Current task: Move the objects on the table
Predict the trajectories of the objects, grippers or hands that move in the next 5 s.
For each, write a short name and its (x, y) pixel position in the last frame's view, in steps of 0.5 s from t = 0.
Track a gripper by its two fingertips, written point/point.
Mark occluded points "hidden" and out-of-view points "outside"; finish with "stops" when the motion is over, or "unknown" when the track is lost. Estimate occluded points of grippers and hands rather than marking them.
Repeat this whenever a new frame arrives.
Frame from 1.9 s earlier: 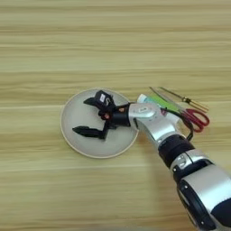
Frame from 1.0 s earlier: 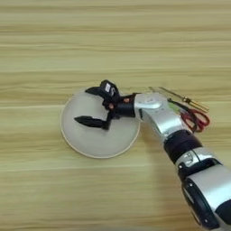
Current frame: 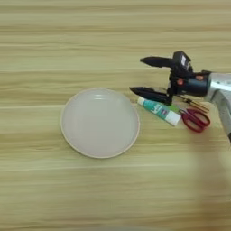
teal and white glue stick: (159, 110) (159, 110) (159, 110) (158, 110) (156, 110) (155, 107) (155, 104) (140, 97) (120, 88) (104, 108) (101, 117)
black robot gripper: (140, 60)/(130, 88) (153, 82)/(145, 109) (158, 95)/(150, 120) (156, 99)/(151, 119) (154, 101)/(151, 115) (153, 102)/(150, 113) (153, 98)/(150, 110) (138, 90)/(135, 103) (120, 81)/(116, 94) (103, 101)/(100, 115) (100, 110)/(97, 123)

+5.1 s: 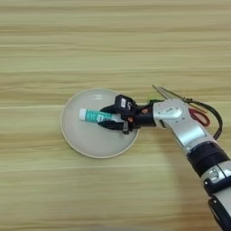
green rectangular block: (163, 105) hidden hidden hidden (163, 105) (163, 105) (163, 105) (162, 106) (161, 107) (160, 106) (152, 90)
black robot gripper: (100, 110)/(97, 123) (98, 96)/(94, 118) (118, 88)/(111, 112) (143, 82)/(133, 107) (163, 80)/(151, 104) (164, 90)/(153, 114) (160, 97)/(151, 118) (159, 100)/(151, 115) (158, 102)/(152, 112) (156, 101)/(151, 110) (148, 83)/(143, 94)

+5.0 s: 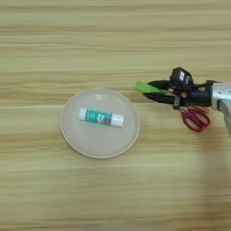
green rectangular block: (152, 90) (115, 104) (99, 128) (100, 136) (100, 140) stops
black robot gripper: (148, 83)/(143, 94) (109, 96)/(107, 110) (93, 122)/(92, 135) (94, 129)/(93, 142) (92, 123)/(92, 145) (102, 85)/(100, 121) (150, 59)/(138, 90) (174, 63)/(159, 87) (189, 70)/(172, 89) (199, 77)/(179, 94) (201, 84)/(181, 100)

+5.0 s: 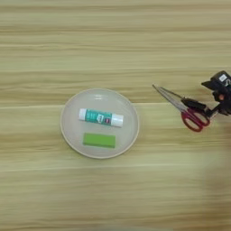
teal and white glue stick: (101, 117) (101, 117) (101, 117) (101, 117) (101, 117) (101, 117) (101, 117) (101, 117) (101, 117) (101, 116) (102, 109)
yellow-handled screwdriver: (185, 100) (185, 100) (185, 98) (185, 98) (180, 93) (162, 66) (115, 92) (98, 108) (102, 125) (102, 130) (101, 131)
black robot gripper: (201, 84)/(181, 100) (199, 91)/(183, 102) (192, 94)/(183, 101) (186, 97)/(183, 101) (181, 92)/(178, 96) (164, 65)/(160, 70) (118, 89)/(116, 97) (101, 104)/(100, 112) (105, 121)/(105, 130) (106, 122)/(107, 136) (110, 80)/(105, 104)

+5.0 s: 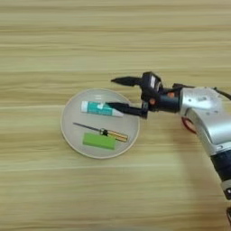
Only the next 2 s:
black robot gripper: (110, 80)/(105, 104) (158, 28)/(131, 40) (202, 39)/(166, 40) (204, 49)/(168, 50) (204, 52)/(167, 53)

